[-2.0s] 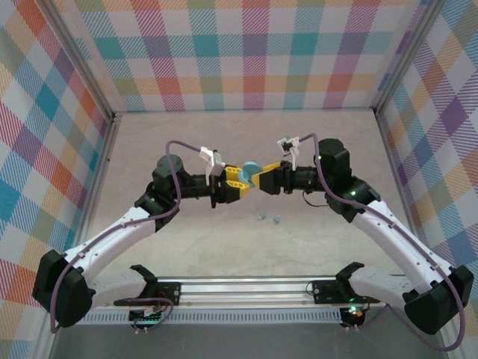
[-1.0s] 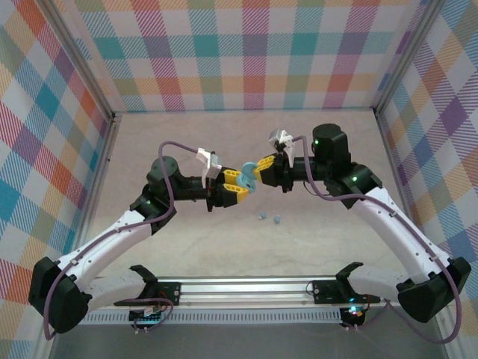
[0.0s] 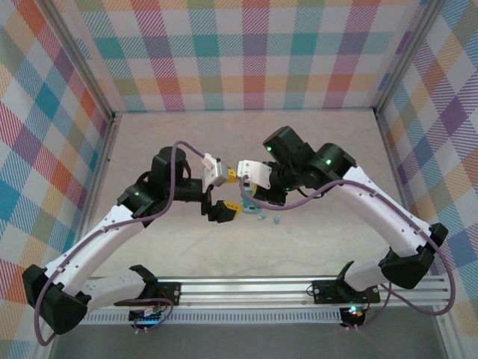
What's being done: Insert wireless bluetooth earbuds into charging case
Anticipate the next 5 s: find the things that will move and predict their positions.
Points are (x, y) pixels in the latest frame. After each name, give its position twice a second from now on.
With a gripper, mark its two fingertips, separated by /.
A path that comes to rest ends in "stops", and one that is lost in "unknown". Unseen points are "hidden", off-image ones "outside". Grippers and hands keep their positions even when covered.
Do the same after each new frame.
robot's left gripper: (239, 180)/(243, 208) (243, 188)/(247, 214) (251, 190)/(255, 217) (253, 191)/(256, 215) (254, 194)/(256, 210) (254, 192)/(256, 206) (251, 191)/(254, 215) (251, 186)/(257, 208) (254, 191)/(257, 206) (253, 194)/(255, 205) (252, 195)/(255, 206)
robot's right gripper: (256, 189)/(256, 187) (260, 183)/(260, 181) (259, 186)/(259, 183) (258, 186)/(259, 184) (258, 187)/(259, 184) (257, 191)/(259, 183) (256, 184)/(257, 182) (257, 181)/(258, 179) (259, 180)/(260, 178) (256, 187)/(258, 177) (255, 183)/(259, 168)

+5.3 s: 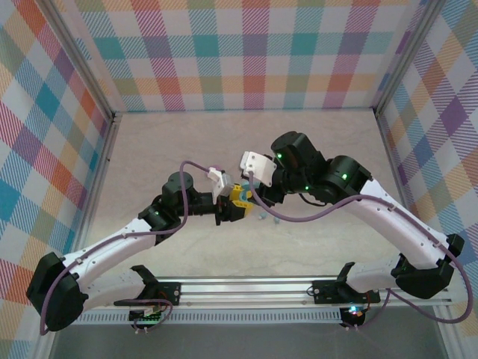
light blue charging case: (250, 192) (241, 196) (235, 197) (232, 199) (230, 200) (229, 201) (229, 202) (229, 202) (230, 201) stops
light blue earbud: (262, 216) (262, 216) (262, 216) (262, 216) (262, 216) (262, 216) (262, 215) (259, 212) (250, 204) (242, 196) (234, 193)
robot's left gripper: (250, 193)/(252, 204) (238, 199)/(242, 208) (233, 198)/(237, 208) (229, 201)/(234, 211) (227, 202)/(232, 212) (227, 202)/(231, 212) (226, 203)/(231, 213) (226, 204)/(231, 214) (226, 203)/(231, 213) (231, 202)/(234, 212) (230, 198)/(235, 207)
robot's right gripper: (250, 188)/(258, 167) (271, 165)/(286, 155) (260, 202)/(266, 202) (253, 213)/(265, 216) (254, 210)/(265, 212) (255, 207)/(265, 207) (257, 212)/(264, 211) (258, 211)/(263, 211) (267, 197)/(270, 197) (260, 180)/(261, 179) (235, 190)/(236, 190)

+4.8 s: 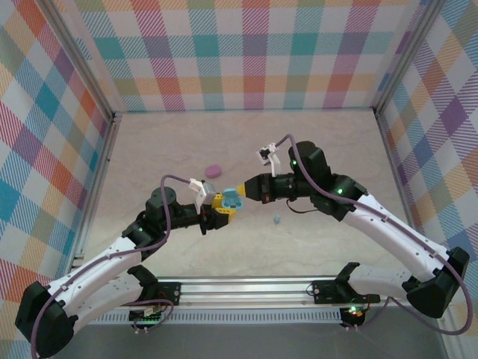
light blue earbud: (237, 191) (229, 195) (225, 197) (225, 198) (226, 198) (227, 199) (226, 199) (224, 200) stops
light blue earbud: (276, 219) (276, 219) (276, 219) (276, 219) (276, 219) (276, 219) (276, 219) hidden hidden hidden (288, 215)
robot's right gripper: (240, 186)/(241, 185) (230, 191)/(231, 191) (227, 193)/(229, 193) (225, 195)/(228, 195) (228, 193)/(235, 193) (244, 183)/(253, 182) (276, 193)/(287, 195) (273, 216)/(279, 216) (270, 220)/(274, 220) (277, 216)/(281, 215) (283, 200)/(287, 200)

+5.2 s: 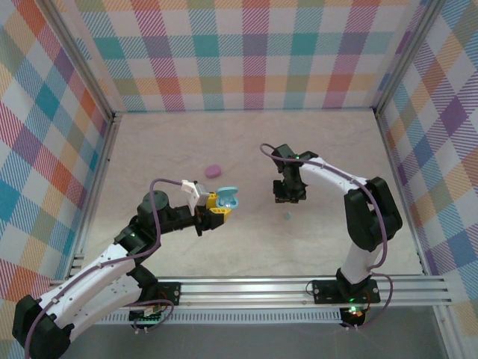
light blue earbud: (288, 215) (285, 215) (281, 212) hidden hidden hidden (254, 196) (254, 196) hidden hidden hidden
robot's right gripper: (283, 199)/(289, 199) (280, 212)/(289, 214) (277, 211)/(287, 212) (262, 203)/(271, 200) (241, 200)/(249, 196) (251, 188)/(260, 188) (250, 191)/(258, 189) (249, 190)/(254, 185) (253, 196)/(257, 190) (254, 196)/(257, 193) (257, 191)/(260, 189)

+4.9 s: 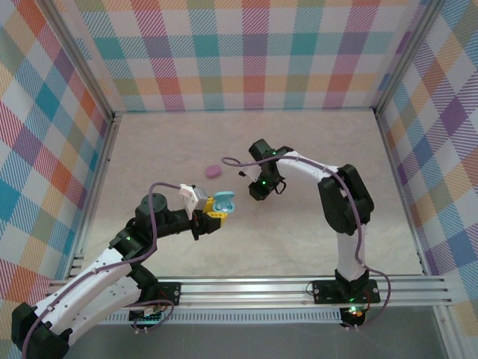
light blue charging case: (223, 202) (223, 200) (226, 196) (229, 191) (231, 188) (230, 187) (229, 188) (231, 187) (236, 185) (240, 182) (244, 178)
light blue earbud: (219, 207) (219, 206) (222, 201) (225, 196) (227, 192) (225, 192) (225, 192) (225, 191) hidden hidden hidden
robot's left gripper: (221, 204)/(226, 213) (221, 203)/(226, 212) (228, 195)/(233, 203) (231, 192)/(236, 200) (231, 191)/(236, 199) (230, 189)/(235, 197) (229, 189)/(235, 197) (229, 189)/(234, 197) (230, 191)/(235, 199) (240, 183)/(244, 191) (246, 177)/(250, 185)
robot's right gripper: (257, 194)/(259, 192) (262, 177)/(265, 175) (266, 176)/(269, 174) (242, 186)/(245, 184) (240, 182)/(244, 179) (233, 183)/(239, 178) (230, 184)/(242, 176) (231, 177)/(244, 171) (244, 166)/(256, 164) (246, 170)/(254, 177) (244, 162)/(246, 172)

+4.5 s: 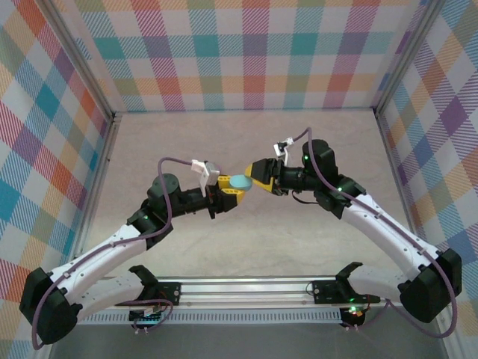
light blue charging case: (240, 182) (244, 178) (247, 174) (248, 172) (247, 171) (248, 173) (249, 177) (247, 178) (240, 191) (236, 193) (236, 191)
robot's left gripper: (240, 183)/(244, 191) (246, 177)/(250, 185) (246, 174)/(251, 182) (247, 172)/(252, 181) (247, 169)/(253, 177) (247, 174)/(252, 182) (244, 171)/(256, 189) (214, 175)/(235, 194) (195, 190)/(220, 202) (191, 191)/(216, 202) (187, 188)/(212, 198)
robot's right gripper: (246, 170)/(254, 177) (244, 162)/(246, 172) (245, 160)/(246, 170) (246, 162)/(247, 168) (241, 171)/(242, 179) (244, 167)/(246, 177) (245, 168)/(245, 174) (245, 168)/(248, 173) (236, 187)/(239, 190) (235, 186)/(243, 191) (248, 177)/(264, 180)

